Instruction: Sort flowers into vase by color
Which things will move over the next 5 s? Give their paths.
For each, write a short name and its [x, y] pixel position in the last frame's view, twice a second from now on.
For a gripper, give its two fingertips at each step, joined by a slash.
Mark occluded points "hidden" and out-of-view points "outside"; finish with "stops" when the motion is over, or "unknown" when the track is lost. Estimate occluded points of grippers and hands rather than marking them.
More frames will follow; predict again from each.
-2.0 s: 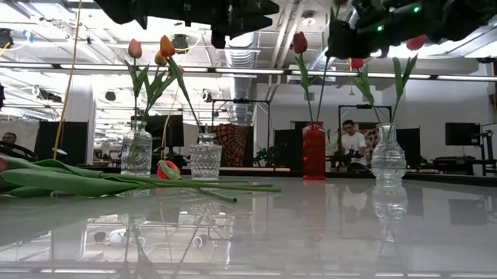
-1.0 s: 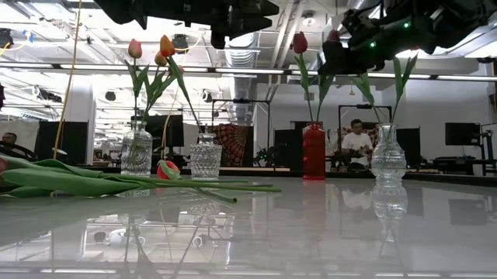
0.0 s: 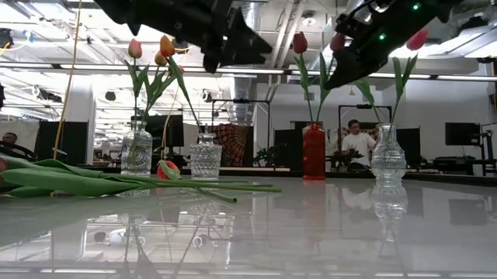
bright red tulip: [78, 177] [78, 177] [78, 177] [78, 177] [78, 177] [78, 177] [83, 177] [71, 164] [117, 137] [169, 106] [191, 85]
robot's left gripper: [265, 60]/[271, 51] [245, 99]/[250, 89] [200, 125]/[197, 111] [193, 117]/[190, 105] [195, 178]/[192, 175] [190, 188]/[186, 188] [189, 188]/[188, 188] [199, 186]/[199, 186] [251, 149]/[251, 149] [284, 111]/[284, 111] [290, 99]/[290, 99]
robot's right gripper: [326, 88]/[334, 86] [336, 97]/[343, 95] [334, 91]/[340, 89] [327, 72]/[328, 78] [327, 67]/[327, 74] [327, 67]/[327, 74] [327, 68]/[327, 74] [327, 68]/[327, 74] [331, 65]/[328, 72] [325, 36]/[312, 35] [268, 55]/[260, 41]

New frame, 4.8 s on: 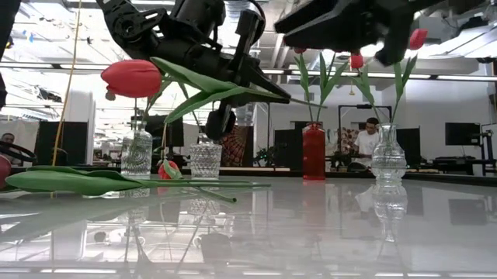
bright red tulip: [189, 86] [193, 83] [197, 83] [222, 68] [246, 53] [296, 33] [362, 11] [389, 5] [390, 11] [391, 11] [396, 6]
robot's left gripper: [290, 99]/[290, 99] [291, 96]/[291, 96] [293, 93]/[293, 93] [292, 94]/[295, 85] [294, 87]/[299, 72] [293, 86]/[298, 72] [292, 91]/[297, 79] [291, 92]/[296, 81] stops
robot's right gripper: [286, 41]/[278, 29] [247, 87]/[242, 68] [249, 99]/[245, 86] [246, 89]/[246, 88] [270, 71]/[270, 70] [327, 57]/[327, 57] [368, 14]/[368, 14] [390, 4]/[391, 4] [390, 10]/[391, 10] [378, 11]/[379, 11] [382, 5]/[383, 5]

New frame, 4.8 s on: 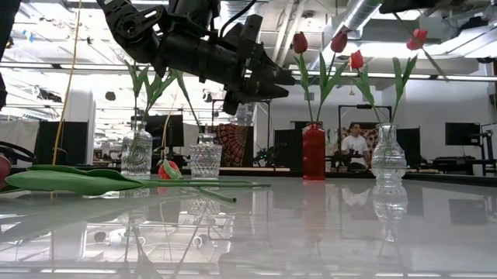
bright red tulip: [391, 9] [404, 2] [391, 11] [385, 18] [380, 25] [374, 32] [367, 40] [361, 47] [356, 46] [348, 53] [346, 59]
bulbous clear glass vase: [388, 156] [388, 156] [388, 156] [388, 156] [388, 156] [387, 156] [381, 156] [375, 156] stops
bright red tulip: [367, 95] [367, 95] [367, 95] [367, 95] [367, 95] [366, 95] [361, 96] [357, 97] stops
bright red tulip: [401, 84] [401, 84] [401, 84] [398, 84] [395, 84] [391, 85] [384, 86] [377, 88] [372, 88] [368, 90] [367, 91]
robot's right gripper: [381, 9]/[382, 10] [389, 1]/[390, 1] outside outside [375, 9]/[376, 9] [363, 33]/[363, 33] [352, 59]/[353, 59] [352, 52]/[353, 52] [349, 46]/[350, 46] [343, 60]/[344, 59] [343, 63]/[344, 63]

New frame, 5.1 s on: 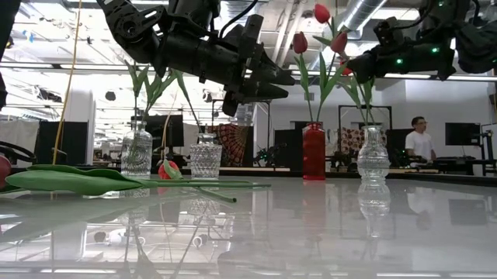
bright red tulip: [346, 60] [343, 67] [341, 74] [344, 80] [347, 85] [348, 86] [351, 87] [353, 90] [364, 87] [375, 84] [385, 80]
bulbous clear glass vase: [374, 156] [373, 156] [372, 156] [377, 156] [383, 156] stops
bright red tulip: [356, 98] [356, 98] [356, 99] [362, 99] [369, 99] stops
bright red tulip: [367, 91] [362, 91] [356, 91] [359, 91] [364, 91] stops
robot's right gripper: [343, 65]/[344, 65] [340, 74]/[341, 74] [341, 79]/[342, 79] [346, 83]/[346, 83] [351, 88]/[352, 88] [350, 88]/[351, 87] [354, 92]/[359, 89] [354, 97]/[358, 94] [360, 96]/[365, 93] [368, 92]/[373, 89] [383, 89]/[389, 84]

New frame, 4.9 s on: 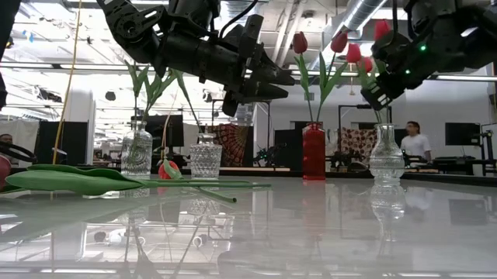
robot's left gripper: [288, 94]/[294, 84] [288, 94]/[294, 84] [288, 94]/[294, 84] [288, 94]/[294, 84] [288, 94]/[294, 84] [288, 94]/[294, 84] [294, 90]/[298, 79] [253, 151]/[261, 138] [204, 161]/[217, 148] [162, 163]/[178, 159] [176, 176]/[191, 172]
robot's right gripper: [382, 89]/[388, 85] [383, 86]/[389, 81] [383, 84]/[389, 80] [377, 83]/[395, 74] [371, 75]/[390, 68] [368, 65]/[385, 58] [354, 35]/[364, 39] [344, 37]/[351, 43] [346, 64]/[351, 63] [345, 75]/[352, 75] [347, 84]/[352, 82]

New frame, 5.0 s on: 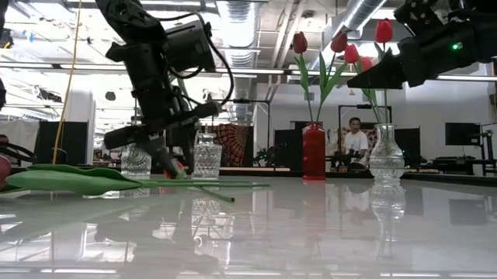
orange tulip: [186, 179] [187, 179] [196, 171] [240, 134] [251, 88] [244, 68] [236, 55] [228, 42] [222, 55] [219, 68] [217, 73]
dark red tulip: [89, 181] [89, 181] [91, 180] [123, 180] [132, 182] stops
robot's left gripper: [176, 176]/[191, 172] [176, 189]/[190, 185] [192, 178]/[193, 178] [252, 129]/[253, 128] [261, 72]/[261, 72] [247, 30]/[248, 30] [239, 33]/[239, 33] [233, 29]/[233, 29] [229, 38]/[229, 38] [229, 51]/[229, 51] [222, 56]/[224, 56]

